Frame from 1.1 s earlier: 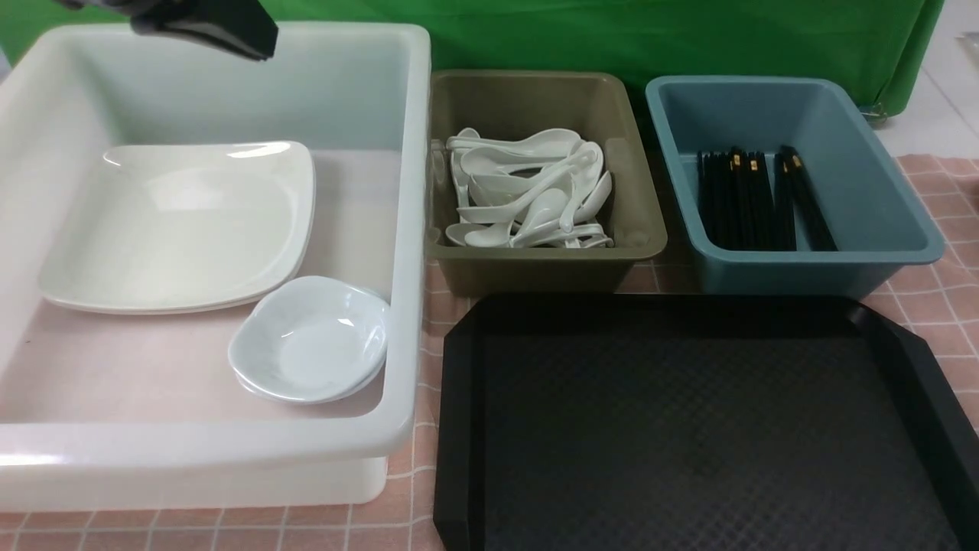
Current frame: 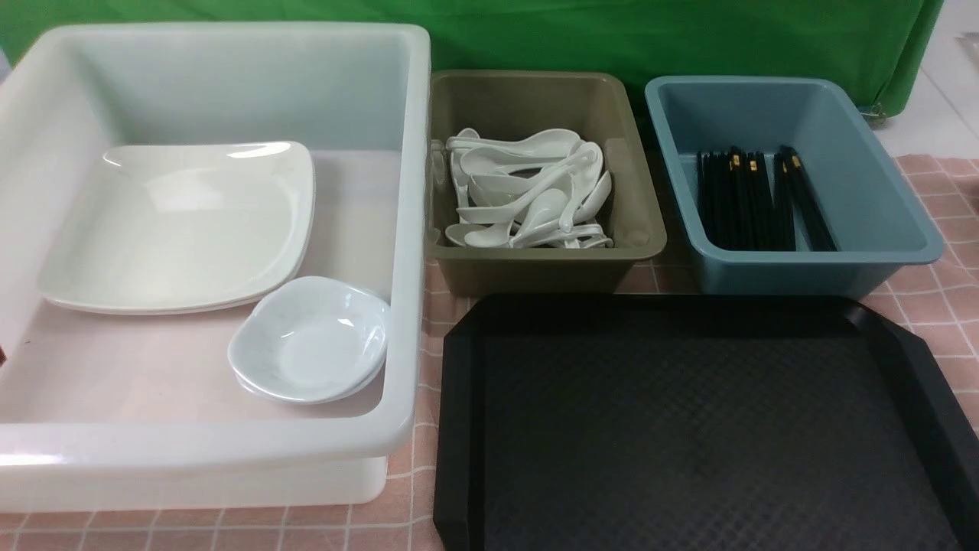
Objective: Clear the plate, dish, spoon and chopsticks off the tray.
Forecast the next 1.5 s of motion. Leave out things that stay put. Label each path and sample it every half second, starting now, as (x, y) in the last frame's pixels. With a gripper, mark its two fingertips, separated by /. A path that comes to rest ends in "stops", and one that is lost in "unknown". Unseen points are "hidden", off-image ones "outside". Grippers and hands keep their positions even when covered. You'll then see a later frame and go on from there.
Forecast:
robot's left gripper: outside outside (25, 475)/(26, 475) (47, 486)/(48, 486)

